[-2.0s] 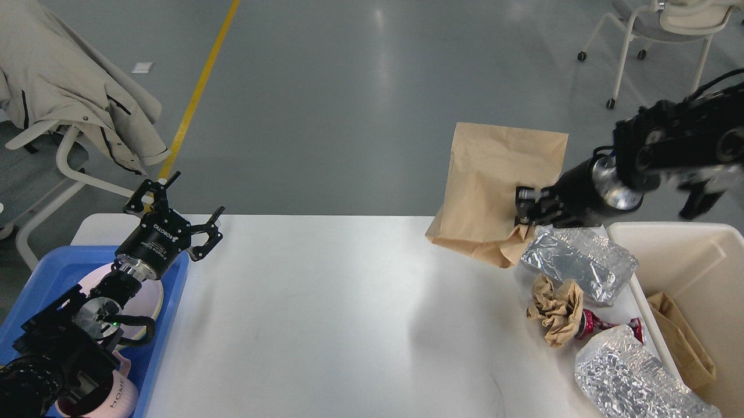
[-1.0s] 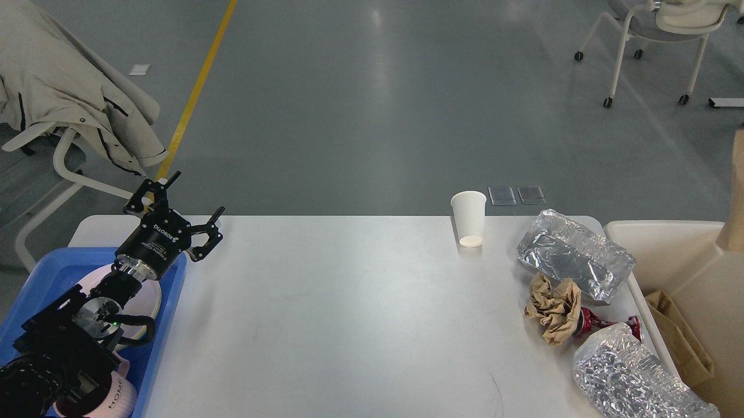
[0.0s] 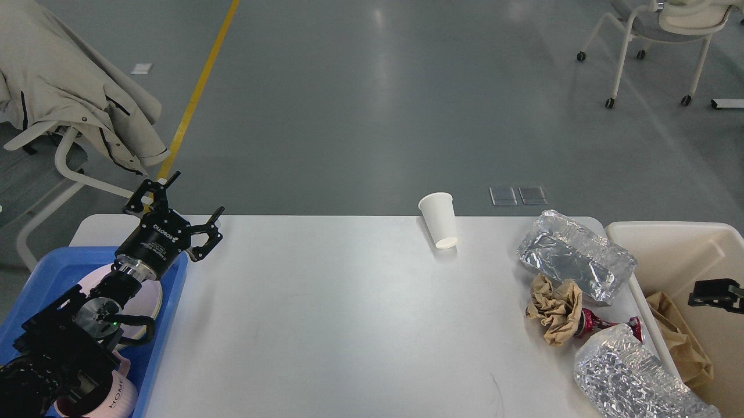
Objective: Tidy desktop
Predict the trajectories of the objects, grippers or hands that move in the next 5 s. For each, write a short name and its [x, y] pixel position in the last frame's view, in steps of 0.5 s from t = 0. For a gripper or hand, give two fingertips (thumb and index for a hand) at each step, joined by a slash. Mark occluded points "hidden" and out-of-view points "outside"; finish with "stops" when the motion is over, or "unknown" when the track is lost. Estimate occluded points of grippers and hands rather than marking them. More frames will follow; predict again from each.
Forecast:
aluminium foil tray: [578, 257] [578, 257] [578, 257] [578, 257] [574, 256] [568, 254] [617, 185] [690, 90] [726, 242] [709, 324] [709, 371]
white paper cup: [438, 219] [436, 221] [440, 220] [452, 219] [465, 219] [477, 219] [481, 219] [472, 218] [460, 218] [455, 219] [452, 219]
robot's right gripper: [677, 293]/[731, 315] [630, 54]/[692, 65] [637, 209]/[689, 216] [605, 250]/[647, 271] [601, 266]/[619, 274] [611, 284]/[611, 284] [690, 178]/[690, 178] outside outside outside [728, 276]/outside

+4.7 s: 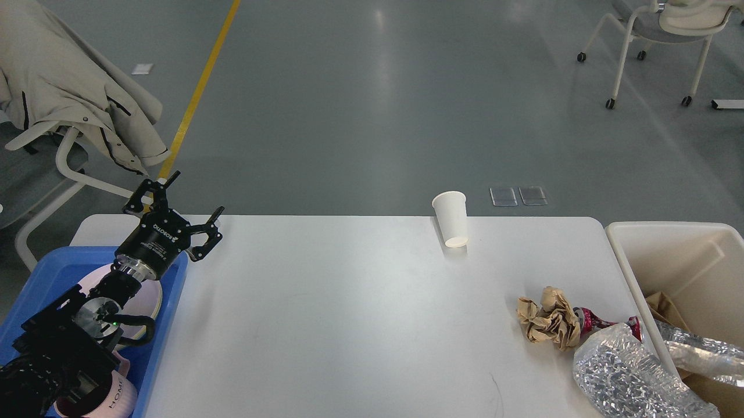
aluminium foil tray: [709, 355] [709, 382] [706, 389] [704, 388] [704, 388] [704, 388] [704, 388] [704, 388] [707, 390] [710, 392] [711, 394]
crinkled foil sheet: [637, 382] [637, 382] [637, 382] [637, 382] [637, 382] [636, 380] [654, 349] [678, 196] [726, 178] [727, 263] [706, 352]
robot's right gripper: outside [657, 257]/[717, 269] [645, 119]/[704, 124] [690, 353]/outside [619, 356]/[664, 354] [642, 356]/[642, 356] [665, 357]/[665, 357] [700, 170]/[700, 170] outside outside [742, 296]/outside

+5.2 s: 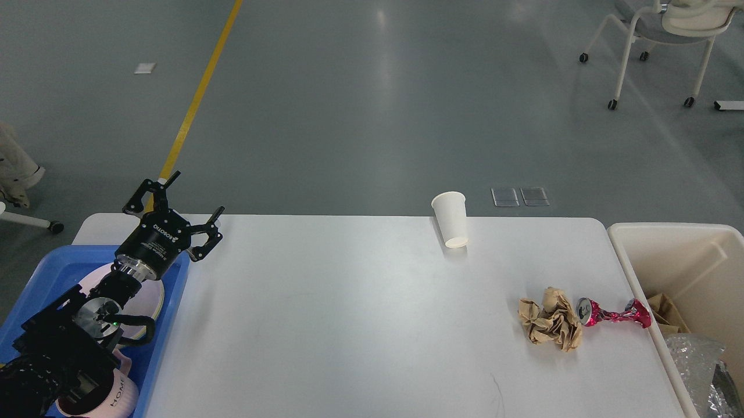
crushed red can: [613, 312] [613, 312] [613, 312] [613, 312] [613, 312] [611, 313] [609, 313] [608, 314] [621, 299] [661, 238] hidden
hand on the left: outside outside outside outside outside outside outside outside outside [25, 20]/[21, 30] [68, 98]/[67, 112]
robot's right gripper: outside [724, 117]/outside [566, 130]/[624, 128] [627, 282]/[679, 280] [615, 276]/[660, 298] [611, 288]/[651, 316] [614, 295]/[643, 320] [612, 301]/[626, 314] [610, 306]/[610, 306] [702, 159]/[702, 159] outside

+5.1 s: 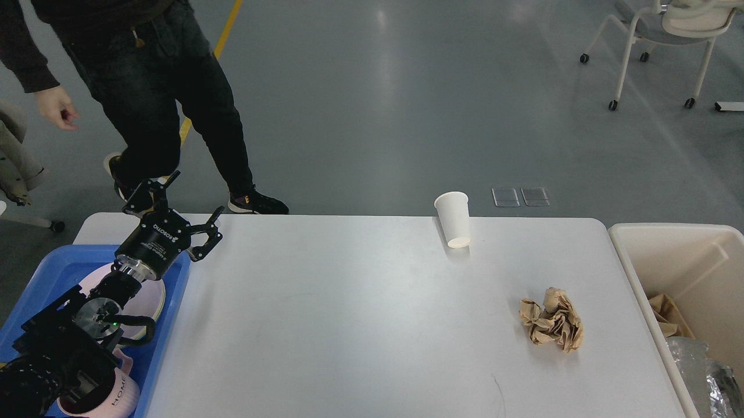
crushed red can: hidden [743, 363] [690, 358] hidden hidden hidden hidden hidden hidden hidden hidden
crumpled brown paper ball: [552, 319] [558, 324] [552, 319] [547, 317] [548, 317] [551, 319] [551, 319] [551, 320] [551, 320] [572, 289] [642, 193]
white paper cup: [453, 219] [459, 221] [404, 289] [408, 316] [409, 314] stops
hand on the left: [77, 114]/[77, 129] [369, 137]/[377, 175] [434, 293]/[450, 312] [426, 210]/[436, 224] [387, 106]/[387, 118] [356, 79]/[351, 92] outside [271, 22]/[270, 34] [179, 37]/[183, 51] [128, 51]/[132, 65] [156, 30]/[161, 40]
hand on the right: outside [366, 10]/[373, 16] [260, 76]/[264, 90] outside outside outside [234, 9]/[236, 17] outside outside [188, 1]/[192, 5] outside
robot's right gripper: outside outside [719, 323]/outside [703, 293]/outside [653, 168]/[716, 173] [589, 282]/[637, 288] [553, 288]/[595, 300] [537, 300]/[576, 312] [543, 318]/[543, 318] [578, 315]/[578, 315] [641, 203]/[641, 203]

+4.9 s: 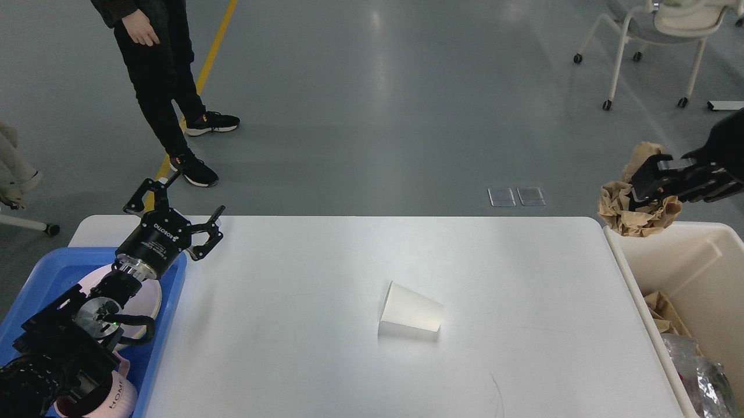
crumpled brown paper ball: [639, 194] [651, 190] hidden [731, 322] [719, 347] [706, 395] stops
white paper cup: [410, 310] [413, 311] [406, 316] [408, 310] [413, 312] [412, 315] [408, 310] [411, 314] [413, 311] [419, 294] [431, 269]
hand on the left: [153, 33]/[158, 43] [165, 22]/[171, 31] [145, 29]/[150, 39] [149, 27]/[154, 37] [156, 24]/[161, 34] [152, 22]/[157, 33] [145, 24]/[149, 36] [152, 22]/[156, 33] stops
robot's right gripper: [638, 206]/[638, 206] [647, 197]/[647, 197] outside [708, 312]/outside [699, 284]/outside [514, 218]/[566, 230] [499, 148]/[555, 152] [402, 252]/[440, 241] [389, 306]/[420, 281] [407, 314]/[421, 303] [406, 300]/[406, 300]

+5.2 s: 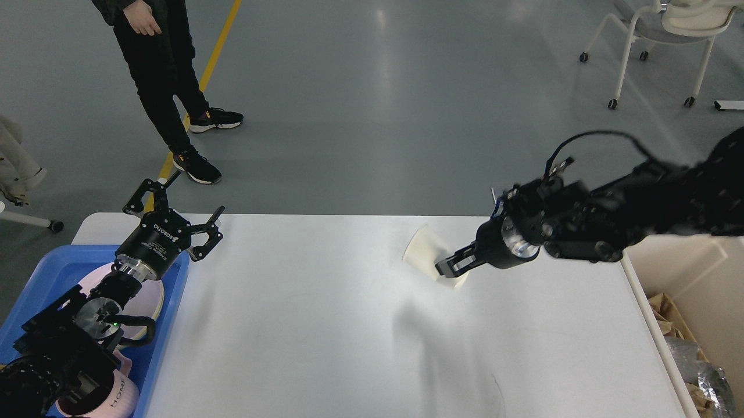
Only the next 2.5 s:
white paper cup: [436, 257] [621, 163] [743, 172] [688, 362] stops
robot's right gripper: [459, 245]/[459, 245] [609, 121]/[609, 121] outside [716, 326]/outside [711, 238]/outside [669, 78]/[615, 104]

